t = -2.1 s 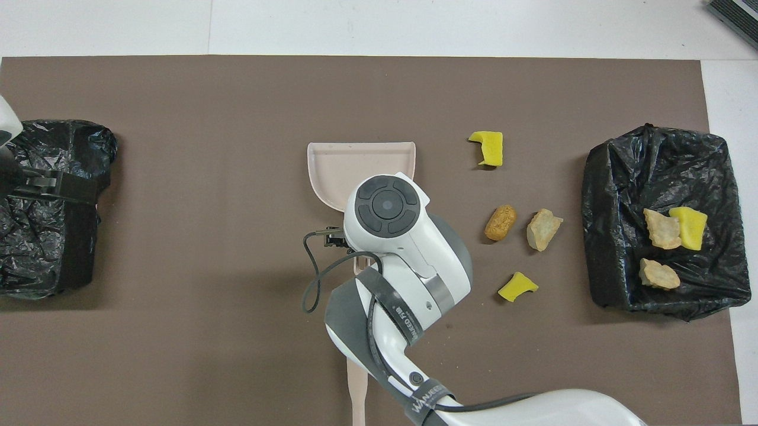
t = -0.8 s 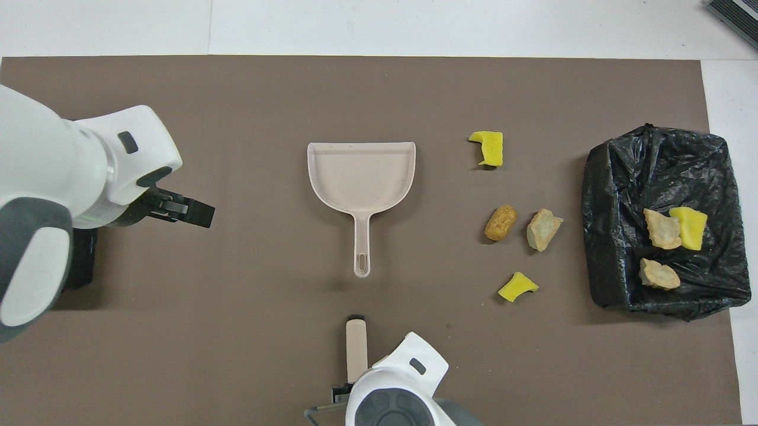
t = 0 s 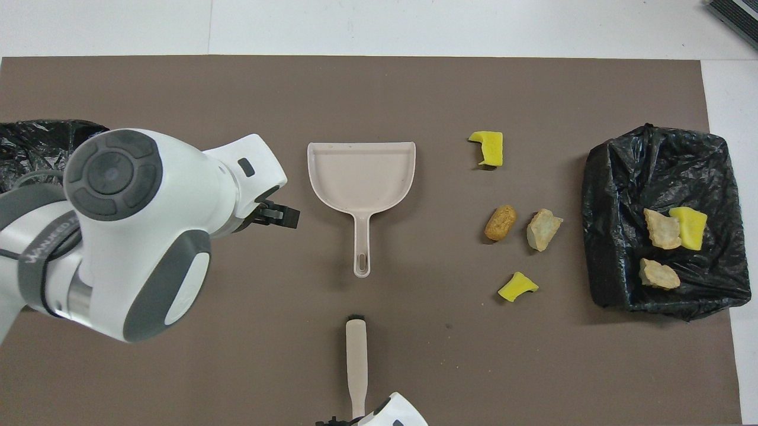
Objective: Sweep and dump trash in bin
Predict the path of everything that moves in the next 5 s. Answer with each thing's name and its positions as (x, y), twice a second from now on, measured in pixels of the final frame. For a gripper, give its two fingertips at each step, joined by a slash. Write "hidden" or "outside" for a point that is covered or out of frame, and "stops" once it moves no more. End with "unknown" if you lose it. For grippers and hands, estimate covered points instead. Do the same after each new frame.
beige dustpan: (361, 192) (361, 192) (361, 192) (361, 192) (362, 191) (365, 190) (365, 190) (356, 201) (356, 221) (350, 236) (347, 242)
beige hand brush: (358, 379) (358, 379) (363, 380) (397, 366) (423, 349) (492, 297) (554, 255) (583, 248) (578, 252) (530, 254) (490, 255)
brown oval nugget: (500, 222) (500, 222) (500, 222) (500, 222) (500, 222) (500, 222) (500, 222) (500, 222) (500, 222) (484, 221) (456, 220)
tan bread chunk: (544, 230) (544, 230) (544, 230) (544, 230) (544, 230) (544, 230) (544, 230) (544, 230) (544, 233) (510, 239) (475, 241)
robot's left gripper: (337, 223)/(288, 219) (367, 233)/(321, 236) (383, 238)/(339, 243) (384, 237)/(340, 240) (374, 237)/(352, 239) (369, 237)/(355, 237) (347, 241)/(334, 235) (330, 253)/(319, 244) (310, 254)/(304, 240) (294, 261)/(291, 246) (296, 264)/(293, 250)
robot's right gripper: outside (374, 424)/(346, 425) (371, 423)/(359, 423) (405, 409)/(392, 407) (446, 380)/(433, 378) (502, 335)/(489, 334) (565, 283)/(552, 284) (602, 274)/(589, 275) (591, 275)/(579, 277) (527, 278)/(515, 280) (476, 283)/(464, 286)

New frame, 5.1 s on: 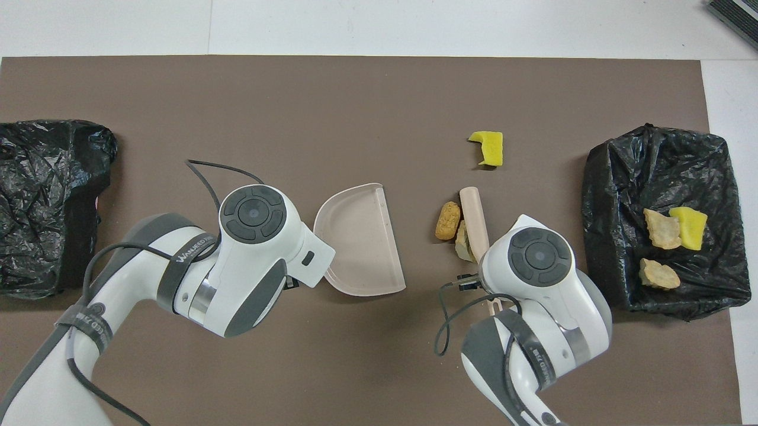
beige hand brush: (482, 256) (412, 274) (415, 288) (474, 313) (537, 362) (563, 364) (536, 340) (484, 300) (440, 260) (455, 238) (504, 201)
brown oval nugget: (448, 220) (381, 235) (360, 239) stops
tan bread chunk: (467, 241) (396, 259) (375, 265) stops
yellow sponge wedge: hidden (518, 286) (518, 286) hidden (518, 286) (518, 286) (500, 280) (467, 269) (426, 241) (416, 235) (416, 240)
robot's right gripper: (458, 289)/(446, 291) (405, 309)/(393, 311) (451, 314)/(438, 314) (491, 360)/(477, 357) (549, 401)/(535, 397) (572, 394)/(558, 390) (553, 361)/(540, 358) (491, 331)/(479, 328) (436, 290)/(425, 286) (452, 257)/(439, 255) (544, 213)/(531, 217)

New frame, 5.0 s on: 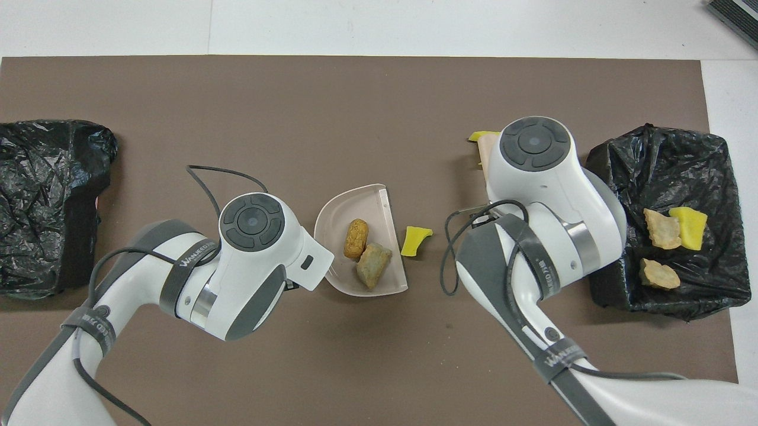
beige dustpan: (349, 244) (349, 244) (349, 244) (349, 244) (349, 244) (349, 244) (347, 243) (342, 242) (331, 240) (301, 222) (261, 206)
beige hand brush: (502, 202) (558, 161) (538, 164) (510, 178) (449, 248) (404, 274) (413, 277) (441, 269) (443, 290) (382, 345) (362, 357)
brown oval nugget: (356, 238) (356, 238) (356, 238) (356, 238) (355, 238) (342, 235) (339, 234) (336, 233) (326, 227) (296, 210) (258, 196)
tan bread chunk: (373, 266) (373, 266) (373, 266) (373, 266) (369, 266) (352, 267) (347, 267) (343, 266) (332, 262) (300, 244) (261, 232)
yellow sponge wedge: (416, 240) (416, 240) (416, 240) (413, 243) (392, 267) (373, 273) (368, 275) (365, 277) (352, 275) (322, 257) (285, 245)
yellow L-shaped sponge piece: (488, 148) (488, 148) (485, 149) (467, 168) (402, 239) (375, 243) (372, 245) (374, 245) (363, 243) (333, 225) (296, 211)
robot's left gripper: (295, 264)/(293, 250) (295, 264)/(293, 250) (295, 264)/(293, 250) (295, 264)/(293, 250) (295, 264)/(293, 250) (295, 264)/(293, 250) (294, 262)/(292, 248) (285, 255)/(284, 241) (270, 245)/(269, 231) (242, 231)/(241, 216) (186, 217)/(186, 202)
robot's right gripper: (541, 215)/(528, 219) (581, 177)/(570, 185) (564, 174)/(555, 182) (514, 204)/(505, 212) (468, 271)/(458, 277) (413, 306)/(401, 307) (426, 304)/(414, 304) (460, 305)/(446, 305) (435, 355)/(421, 357) (393, 387)/(379, 388) (370, 394)/(358, 395)

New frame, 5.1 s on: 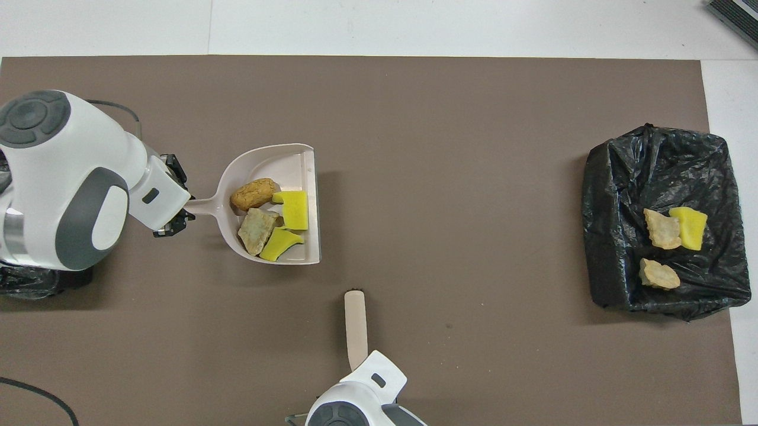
beige dustpan: (257, 205) (169, 199) (97, 194) (45, 187) (2, 192) hidden hidden hidden hidden hidden hidden
brown oval nugget: (253, 194) (168, 186) (96, 183) (41, 180) hidden hidden hidden (17, 185) (39, 185) stops
tan bread chunk: (257, 231) (171, 225) (99, 223) (47, 220) hidden hidden hidden (4, 227) (46, 260) stops
yellow sponge wedge: (281, 244) (196, 240) (126, 237) (76, 232) (5, 238) hidden hidden (11, 251) (14, 262) stops
yellow L-shaped sponge piece: (293, 209) (209, 202) (138, 197) (85, 191) (11, 198) hidden hidden (9, 213) stops
robot's left gripper: (180, 217)/(180, 201) (104, 209)/(105, 193) (10, 214)/(10, 197) outside outside outside outside outside outside outside outside
robot's right gripper: (370, 394)/(358, 395) (383, 391)/(337, 393) (420, 352)/(364, 359) (492, 287)/(432, 300) (588, 230)/(528, 250) (678, 207)/(618, 230) (743, 202)/(681, 219) (730, 199)/(664, 199) (733, 210)/(666, 214) (732, 213)/(664, 217) (725, 213)/(657, 218)

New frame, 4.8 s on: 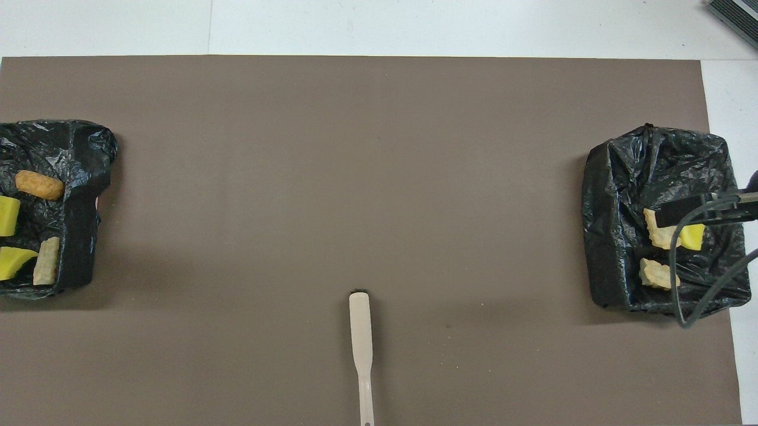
beige dustpan: hidden (0, 172) (5, 168) (22, 165) (116, 160) (194, 156) (277, 164) (312, 168) (334, 167) (357, 168) (364, 166)
robot's left gripper: outside outside outside outside (74, 198)/(65, 184) (160, 207)/(148, 196) (260, 226)/(245, 221) (305, 226)/(290, 223) (332, 217)/(318, 216) (363, 214)/(349, 214) (372, 209)/(355, 208)

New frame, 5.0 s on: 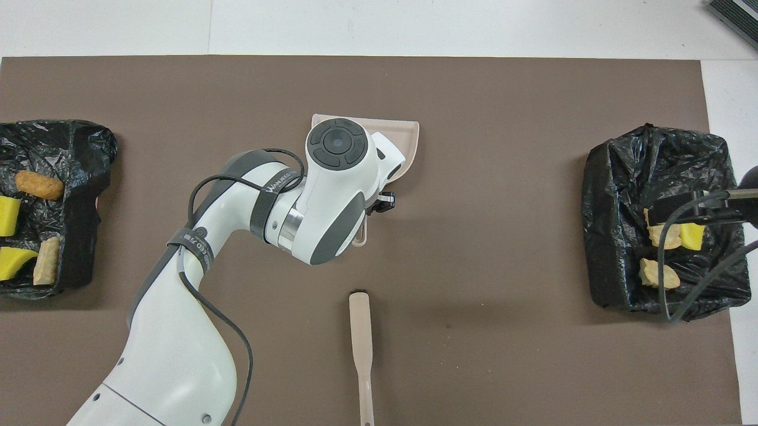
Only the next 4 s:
robot's left gripper: (371, 209)/(355, 209) (385, 198)/(342, 197) (333, 184)/(286, 181) (230, 173)/(175, 173) (114, 200)/(49, 199) (90, 243)/(20, 239) (89, 250)/(19, 247) (85, 236)/(14, 232) (88, 228)/(17, 225)

